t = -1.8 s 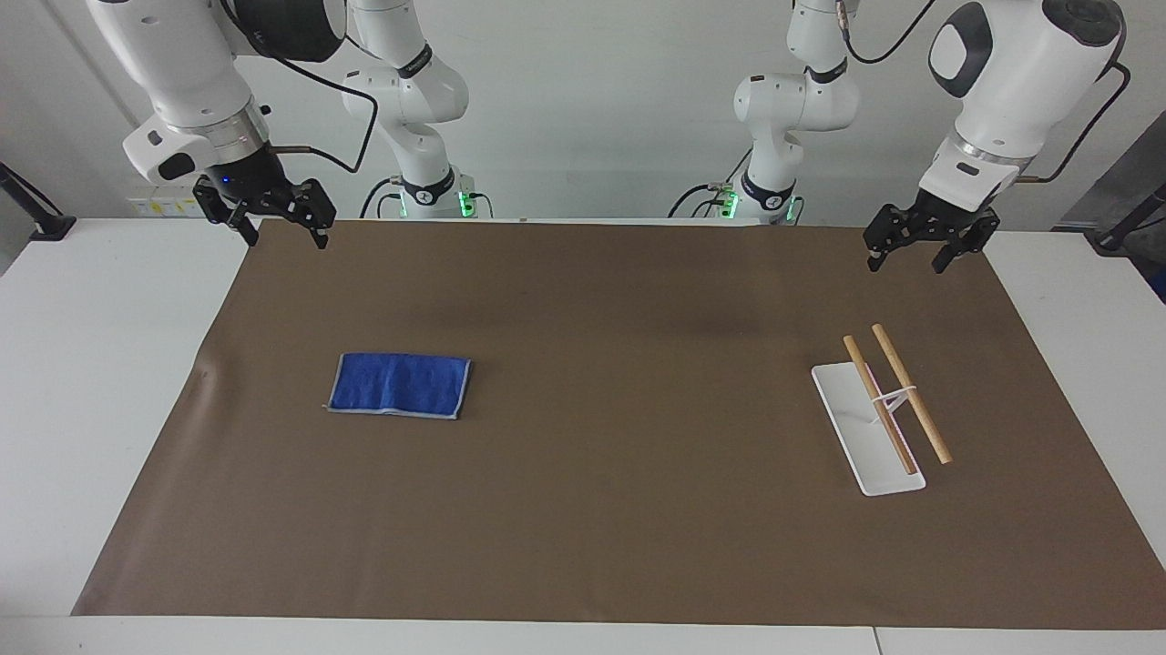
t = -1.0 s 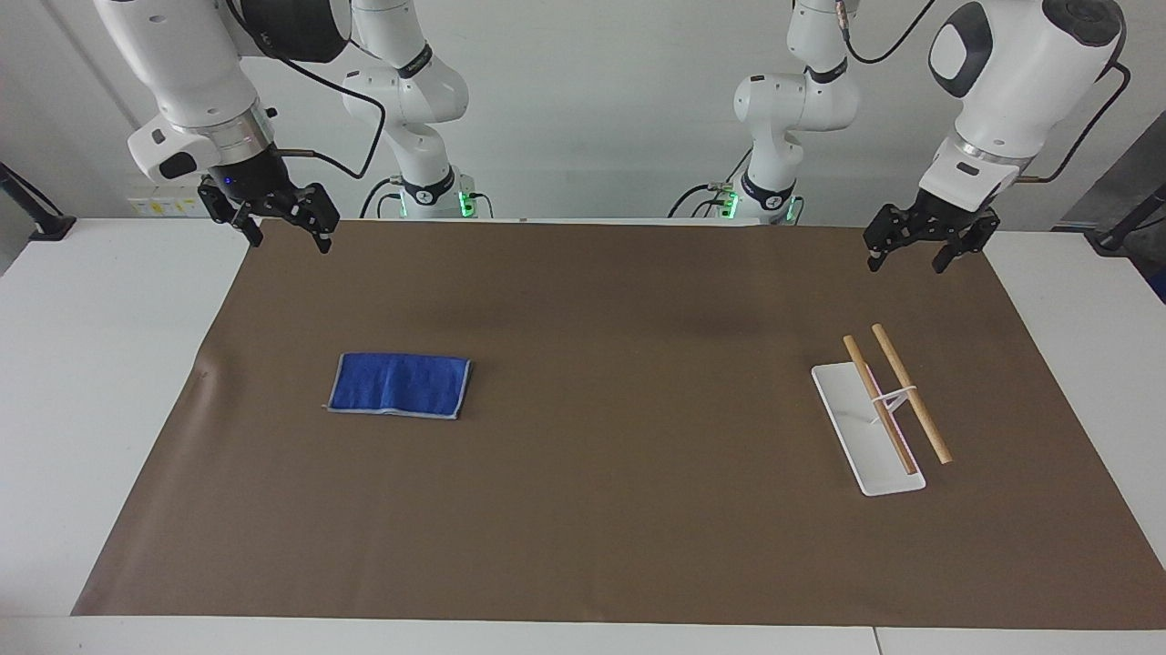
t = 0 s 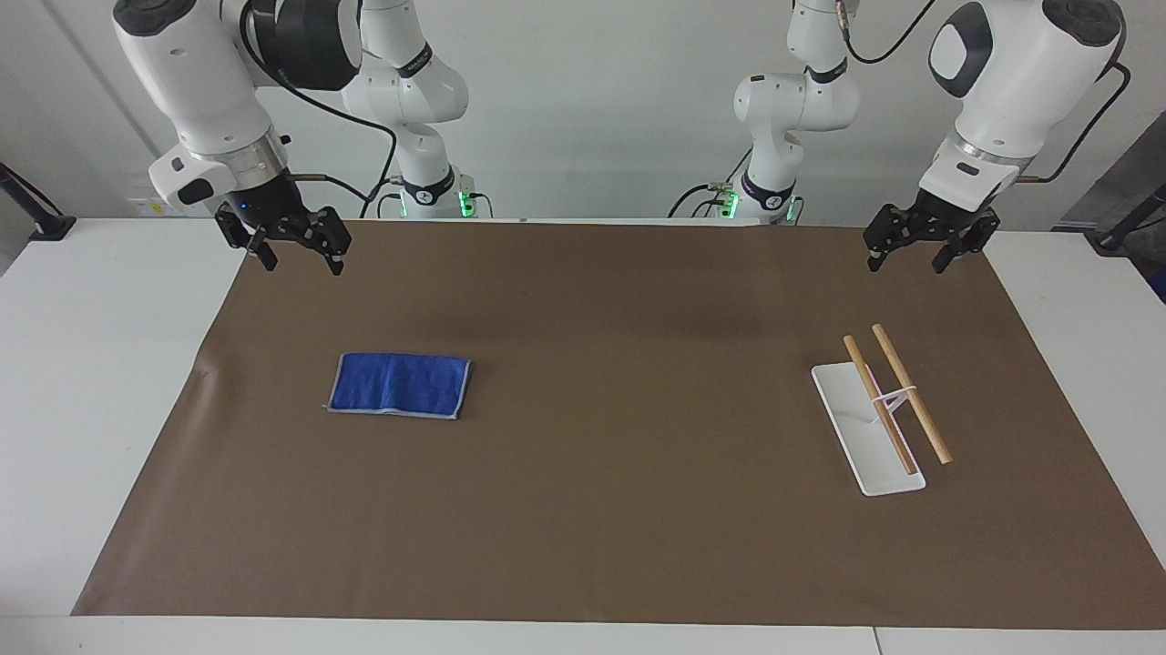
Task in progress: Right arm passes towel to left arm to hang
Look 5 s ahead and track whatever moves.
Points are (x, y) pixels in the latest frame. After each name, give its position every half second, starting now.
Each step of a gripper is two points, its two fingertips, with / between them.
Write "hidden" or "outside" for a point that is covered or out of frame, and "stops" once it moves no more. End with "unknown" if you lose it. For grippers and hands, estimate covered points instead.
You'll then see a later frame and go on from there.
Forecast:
blue towel: (399, 384) (399, 384) (399, 384) (399, 384) (399, 384) (400, 384) (404, 386) (408, 388) (446, 379) (538, 382) (613, 379)
robot's right gripper: (273, 262)/(335, 267) (318, 331)/(374, 334) (340, 360)/(392, 361) (358, 377)/(409, 371) (365, 385)/(414, 378) (379, 384)/(409, 380) (393, 383)/(395, 383) (395, 367)/(397, 366) (434, 353)/(435, 353) (510, 356)/(511, 356) (587, 361)/(587, 362)

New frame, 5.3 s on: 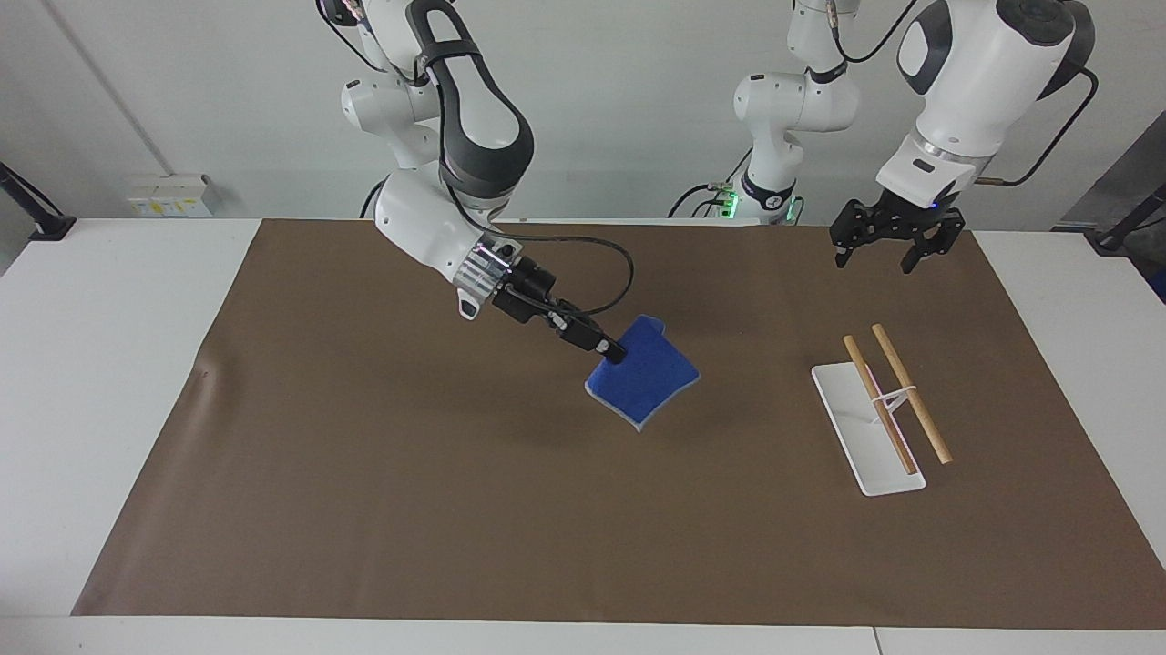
blue towel: (643, 373) (652, 369) (661, 366) (671, 364) (674, 364) (677, 365) (696, 372) (761, 395) (841, 415) (893, 417) (919, 415)
robot's left gripper: (846, 264)/(907, 268) (815, 296)/(857, 287) (802, 336)/(800, 319) (743, 373)/(736, 352) (729, 377)/(719, 357) (711, 382)/(706, 371) (720, 383)/(720, 382) (791, 403)/(790, 403) (901, 418)/(901, 418) (972, 413)/(971, 412) (994, 409)/(993, 408)
robot's right gripper: (616, 358)/(617, 358) (632, 355)/(632, 355) (642, 351)/(642, 351) (649, 349)/(649, 349) (652, 347)/(652, 348) (657, 345)/(657, 346) (658, 345)/(658, 346) (599, 377)/(612, 378) (477, 413)/(524, 408) (365, 390)/(423, 389) (294, 295)/(355, 299)

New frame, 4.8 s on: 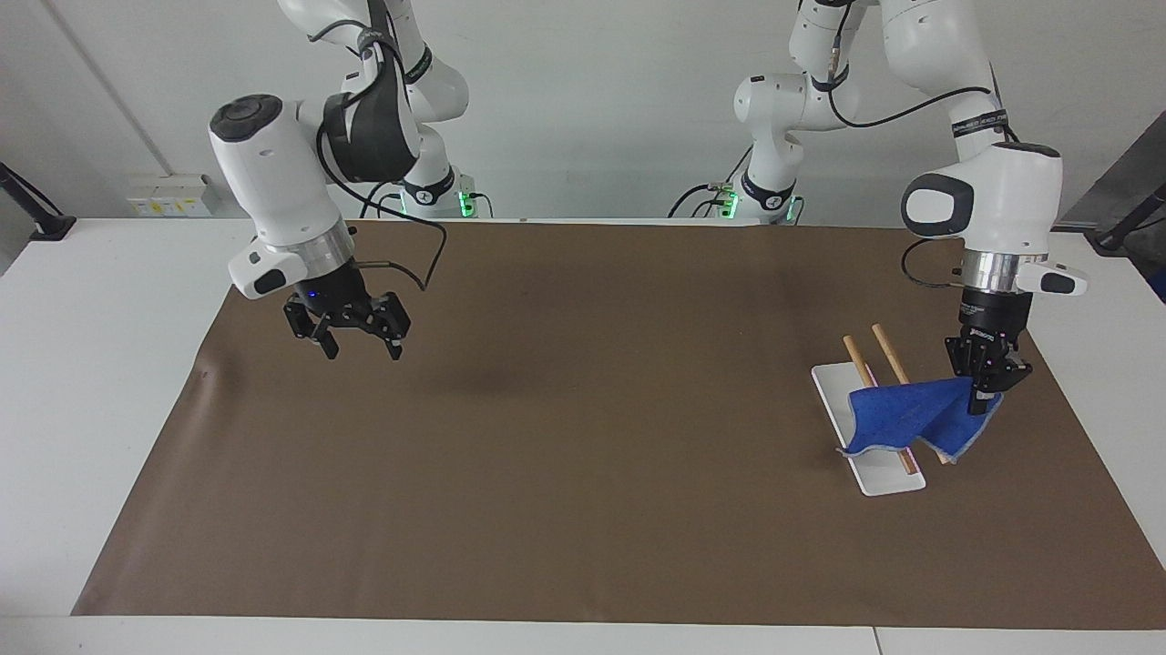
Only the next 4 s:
blue towel: (920, 417) (919, 414) (907, 417) (895, 421) stops
robot's left gripper: (981, 412)/(980, 411) (990, 403)/(989, 402) (961, 395)/(961, 394) (935, 393)/(932, 390) (984, 394)/(949, 373) (995, 394)/(962, 364) (973, 338)/(978, 307) (943, 270)/(987, 250) (938, 272)/(1001, 263)
robot's right gripper: (328, 343)/(387, 344) (270, 252)/(332, 257) (272, 244)/(333, 250) (259, 229)/(323, 236) stops

